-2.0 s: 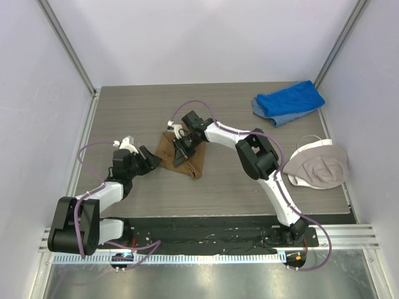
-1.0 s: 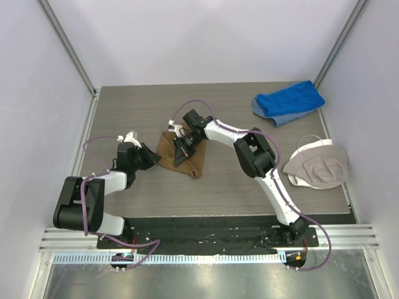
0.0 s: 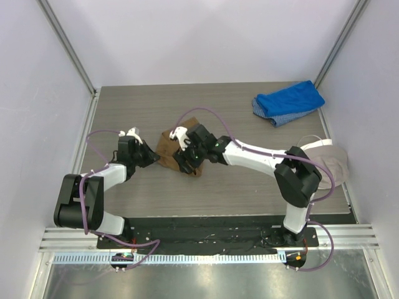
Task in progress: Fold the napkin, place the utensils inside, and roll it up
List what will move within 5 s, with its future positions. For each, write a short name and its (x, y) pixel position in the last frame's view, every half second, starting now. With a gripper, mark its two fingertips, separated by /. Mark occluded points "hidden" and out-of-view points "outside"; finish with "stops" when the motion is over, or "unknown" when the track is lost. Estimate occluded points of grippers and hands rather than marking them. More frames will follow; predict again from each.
brown napkin: (182, 148) (182, 148) (182, 148) (181, 147) (181, 147) (181, 148) (180, 147) (181, 148) (181, 150) (183, 157) (183, 159)
robot's left gripper: (157, 157)/(158, 157) (157, 157)/(158, 157) (157, 157)/(158, 157) (156, 157)/(157, 157) (156, 158)/(157, 158) (156, 160)/(157, 159) (156, 160)/(157, 160) (156, 160)/(157, 159) (151, 160)/(159, 155) (149, 168)/(160, 161) (149, 166)/(161, 158)
robot's right gripper: (182, 170)/(190, 159) (188, 174)/(197, 162) (192, 174)/(192, 173) (194, 171)/(194, 170) (194, 164)/(201, 159) (172, 173)/(177, 161) (172, 175)/(176, 163) (173, 170)/(175, 162) (173, 169)/(174, 167) (174, 175)/(175, 174) (174, 176)/(175, 175)

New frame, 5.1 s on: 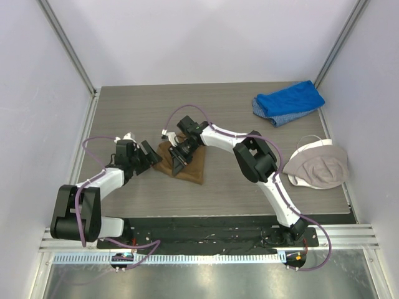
robot's left gripper: (149, 166)/(161, 158) (155, 162)/(158, 160) (156, 162)/(157, 162) (156, 163)/(157, 163) (156, 163)/(157, 163) (145, 168)/(157, 160) (148, 168)/(159, 161) (153, 162)/(161, 157) (158, 159)/(158, 159) stops
robot's right gripper: (174, 176)/(175, 175) (174, 175)/(175, 174) (173, 172)/(178, 164) (170, 178)/(174, 165) (175, 176)/(177, 171) (175, 174)/(176, 172) (175, 172)/(176, 172) (177, 172)/(177, 172) (176, 169)/(179, 168) (176, 169)/(183, 156) (173, 176)/(178, 160)

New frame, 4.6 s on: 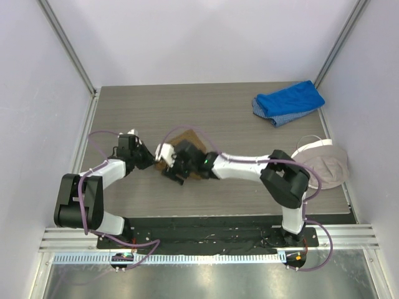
brown napkin: (183, 156) (182, 155) (181, 154) (182, 154) (182, 154) (183, 157) (185, 166) stops
robot's left gripper: (157, 161)/(157, 161) (157, 162)/(157, 162) (157, 162)/(157, 162) (157, 162)/(157, 162) (158, 162)/(158, 162) (147, 161)/(157, 154) (148, 171)/(159, 163) (153, 170)/(162, 164) (158, 167)/(162, 165) (158, 166)/(160, 164) (161, 165)/(162, 164)
robot's right gripper: (172, 176)/(178, 162) (173, 175)/(178, 160) (174, 174)/(177, 159) (174, 170)/(177, 155) (177, 172)/(179, 163) (177, 169)/(178, 166) (179, 179)/(180, 178) (179, 178)/(180, 179) (179, 177)/(181, 178) (180, 168)/(187, 165) (177, 173)/(184, 164)

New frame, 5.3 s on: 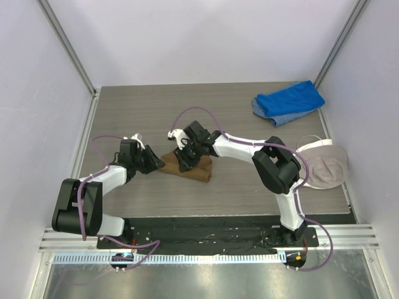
robot's left gripper: (160, 166)/(164, 164) (153, 166)/(164, 160) (155, 165)/(164, 160) (161, 163)/(165, 161) (166, 162)/(168, 161) (169, 162)/(170, 162) (169, 162)/(171, 162) (165, 163)/(172, 160) (157, 163)/(168, 159) (158, 164)/(168, 161) (166, 165)/(170, 163)
robot's right gripper: (181, 171)/(184, 167) (183, 171)/(185, 170) (183, 172)/(184, 171) (182, 173)/(184, 171) (181, 176)/(188, 168) (182, 172)/(190, 159) (184, 178)/(190, 166) (188, 175)/(191, 169) (185, 174)/(188, 171) (185, 174)/(187, 173) (185, 175)/(187, 175)

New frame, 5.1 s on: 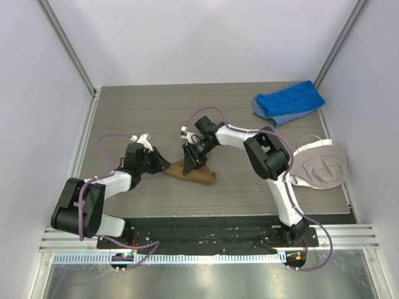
robot's left gripper: (168, 164)/(169, 164) (171, 162)/(172, 161) (171, 162)/(172, 162) (169, 162)/(175, 159) (159, 166)/(171, 160) (161, 164)/(171, 160) (169, 163)/(173, 161) (172, 163)/(173, 162) (172, 163)/(173, 162) (172, 163)/(173, 162) (163, 164)/(173, 160)
robot's right gripper: (184, 173)/(188, 173) (180, 165)/(188, 152) (187, 175)/(193, 160) (190, 174)/(192, 171) (190, 175)/(191, 173) (188, 178)/(189, 177) (187, 179)/(189, 178) (188, 171)/(196, 163) (185, 178)/(192, 162) (187, 177)/(193, 165) (188, 173)/(190, 168)

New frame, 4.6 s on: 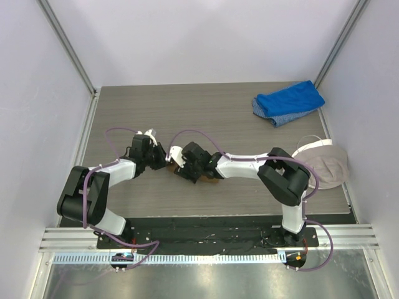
robot's left gripper: (172, 163)/(173, 162) (159, 162)/(171, 157) (159, 166)/(171, 162) (163, 166)/(172, 164) (169, 167)/(170, 166) (170, 165)/(170, 165) (170, 167)/(170, 166) (171, 167)/(171, 167) (171, 167)/(171, 167) (159, 166)/(171, 161) (154, 169)/(167, 165)
robot's right gripper: (188, 176)/(192, 165) (188, 173)/(190, 168) (186, 174)/(189, 173) (185, 178)/(187, 178) (185, 177)/(188, 178) (185, 167)/(195, 159) (184, 170)/(193, 156) (183, 174)/(191, 158) (186, 178)/(192, 165) (188, 177)/(190, 174) (186, 179)/(187, 178)

